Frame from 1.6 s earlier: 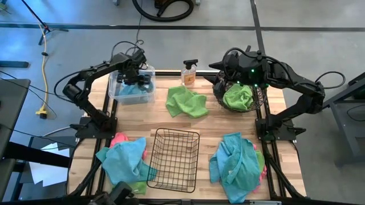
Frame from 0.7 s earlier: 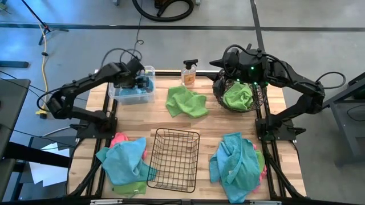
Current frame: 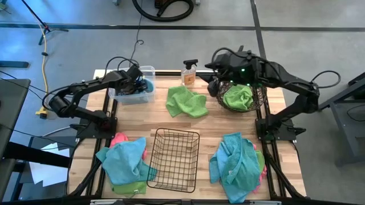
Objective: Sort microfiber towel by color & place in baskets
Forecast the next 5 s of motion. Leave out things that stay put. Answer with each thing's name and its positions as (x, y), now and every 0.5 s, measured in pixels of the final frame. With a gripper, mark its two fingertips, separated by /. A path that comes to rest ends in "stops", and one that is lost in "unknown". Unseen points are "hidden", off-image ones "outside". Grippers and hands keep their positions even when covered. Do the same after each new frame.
robot's left gripper: (133, 93)/(140, 91) (135, 87)/(142, 86) (135, 75)/(141, 75) (146, 80)/(150, 85) (155, 110)/(156, 116) (155, 116)/(154, 124) (154, 110)/(155, 118) (154, 110)/(155, 118) (154, 109)/(155, 117) (154, 106)/(155, 115) (153, 102)/(154, 111)
robot's right gripper: (199, 76)/(204, 67) (196, 75)/(201, 66) (199, 74)/(204, 64) (207, 75)/(211, 63) (208, 81)/(211, 71) (210, 87)/(213, 79) (222, 122)/(225, 114) (240, 155)/(246, 148) (239, 158)/(246, 153) (236, 160)/(244, 155) (242, 160)/(242, 160)

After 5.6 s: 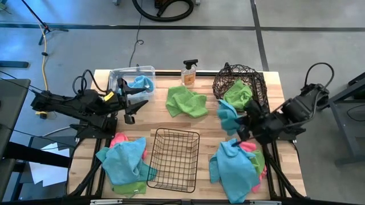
teal towel: (229, 117) (213, 112) (198, 111) (186, 110) (190, 112) (186, 105) (164, 95) (141, 82) (132, 82) (133, 86) (133, 87)
robot's left gripper: (146, 90)/(148, 100) (148, 91)/(150, 101) (161, 98)/(162, 109) (180, 98)/(180, 111) (191, 101)/(191, 114) (191, 98)/(191, 99) (169, 88)/(169, 88) (133, 77)/(133, 77) (127, 73)/(127, 73) (135, 85)/(135, 85) (133, 85)/(139, 85)
robot's right gripper: (236, 120)/(236, 120) (217, 108)/(217, 108) (199, 104)/(199, 104) (190, 104)/(190, 104) (188, 103)/(188, 103) (188, 103)/(188, 102) (197, 93)/(200, 82) (205, 92)/(210, 80) (205, 82)/(211, 72) stops

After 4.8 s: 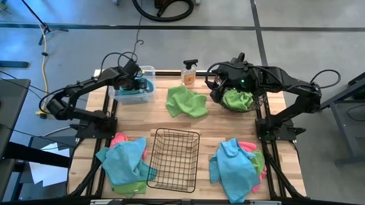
light blue towel: (124, 160) (124, 160) (124, 160) (124, 160) (124, 160) (124, 160) (124, 160) (132, 143) (146, 114) (139, 80) (139, 71)
robot's left gripper: (133, 87)/(138, 87) (131, 77)/(139, 76) (135, 85)/(138, 88) (138, 117)/(137, 124) (134, 152)/(129, 161) (134, 160)/(128, 168) (131, 163)/(130, 166) (127, 153)/(127, 153) (140, 106)/(140, 106) (126, 61)/(126, 61) (130, 54)/(130, 54)
robot's right gripper: (205, 82)/(211, 72) (205, 80)/(212, 71) (203, 87)/(208, 77) (200, 91)/(203, 81) (206, 97)/(209, 86) (208, 98)/(210, 87) (209, 98)/(211, 88) (208, 98)/(210, 87) (198, 96)/(199, 84) (188, 93)/(191, 81) (190, 81)/(194, 71)

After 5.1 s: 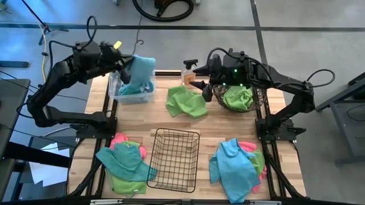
light blue towel: (139, 71) (137, 68) (131, 78) (137, 83) (136, 87) stops
robot's left gripper: (134, 57)/(134, 57) (130, 50)/(130, 50) (127, 58)/(127, 58) (129, 87)/(129, 87) (126, 77)/(126, 77) (131, 76)/(131, 76) (134, 87)/(134, 87) (137, 86)/(138, 86) (134, 83)/(139, 83) (128, 74)/(133, 73) (144, 71)/(148, 72)
robot's right gripper: (190, 82)/(193, 72) (192, 80)/(193, 68) (193, 72)/(195, 61) (194, 71)/(195, 60) (195, 67)/(197, 56) (195, 67)/(197, 56) (195, 66)/(197, 57) (195, 66)/(197, 57) (195, 67)/(197, 57) (195, 67)/(197, 56) (195, 72)/(196, 61)

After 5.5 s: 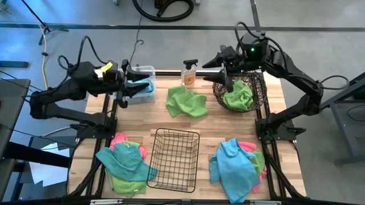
light blue towel: (236, 169) (236, 169) (236, 169) (236, 169) (235, 169) (235, 170) (230, 170) (216, 168) (205, 153) (195, 138) (186, 122)
robot's left gripper: (150, 76)/(149, 83) (147, 77)/(146, 85) (142, 74)/(141, 83) (142, 75)/(141, 83) (134, 70)/(133, 78) (134, 68)/(133, 77) (131, 66)/(130, 74) (130, 65)/(129, 74) (131, 67)/(131, 75) (142, 82)/(142, 90) (161, 97)/(159, 105)
robot's right gripper: (203, 79)/(202, 68) (211, 109)/(209, 101) (225, 148)/(230, 140) (219, 176)/(226, 167) (222, 179)/(229, 171) (224, 175)/(230, 170) (225, 173)/(226, 172) (221, 166)/(221, 166) (203, 145)/(203, 145) (175, 114)/(175, 114) (189, 113)/(189, 113)

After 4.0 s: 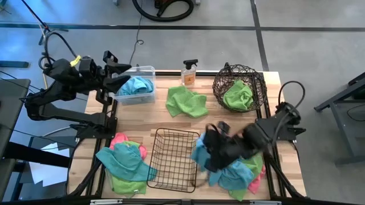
light blue towel: (205, 153) (195, 138) (186, 122) (185, 118) (184, 114) (183, 110) (185, 108) (176, 103) (153, 91) (131, 79) (127, 73)
robot's left gripper: (131, 67)/(131, 75) (142, 82)/(142, 90) (161, 97)/(159, 105) (180, 93)/(180, 99) (185, 96)/(184, 103) (184, 92)/(184, 103) (189, 95)/(190, 106) (185, 98)/(185, 98) (146, 74)/(146, 74) (133, 67)/(133, 67) (128, 57)/(128, 57)
robot's right gripper: (203, 145)/(203, 145) (175, 114)/(175, 114) (189, 113)/(189, 113) (198, 104)/(198, 104) (192, 102)/(192, 102) (188, 97)/(188, 97) (188, 97)/(188, 97) (190, 98)/(190, 95) (207, 90)/(209, 81) (208, 85)/(212, 76) (210, 79)/(214, 72)

